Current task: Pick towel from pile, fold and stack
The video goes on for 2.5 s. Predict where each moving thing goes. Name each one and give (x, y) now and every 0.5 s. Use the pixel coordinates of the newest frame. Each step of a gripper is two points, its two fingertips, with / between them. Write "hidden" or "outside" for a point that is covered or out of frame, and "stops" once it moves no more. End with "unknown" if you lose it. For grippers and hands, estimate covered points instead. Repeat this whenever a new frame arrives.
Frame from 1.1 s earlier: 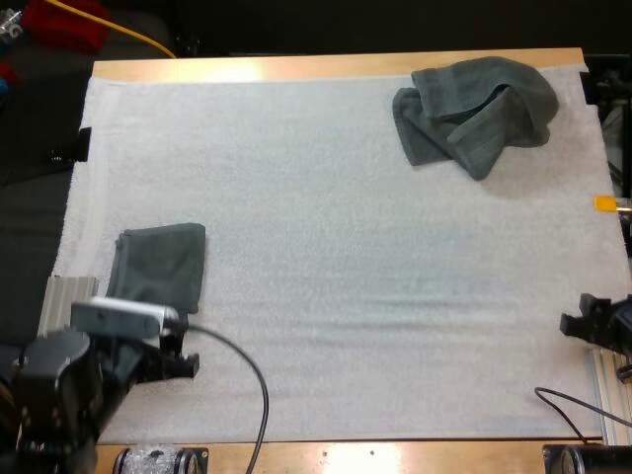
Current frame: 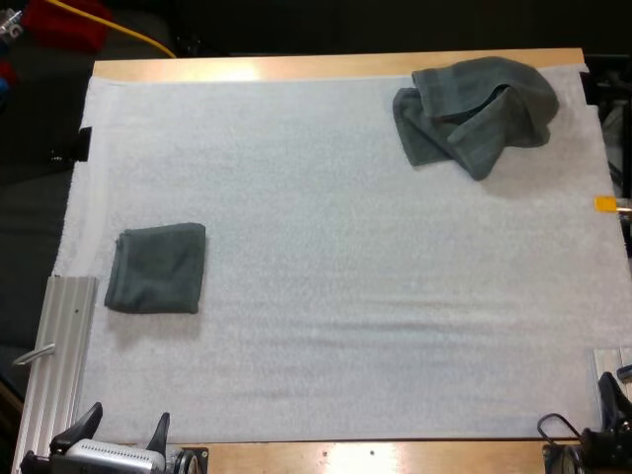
robot's left gripper: (103, 415)/(162, 419) (110, 391)/(168, 395) (127, 353)/(182, 356) (132, 351)/(186, 354) stops
robot's right gripper: (606, 383)/outside (586, 367)/outside (576, 341)/(623, 334) (569, 345)/(614, 338) stops

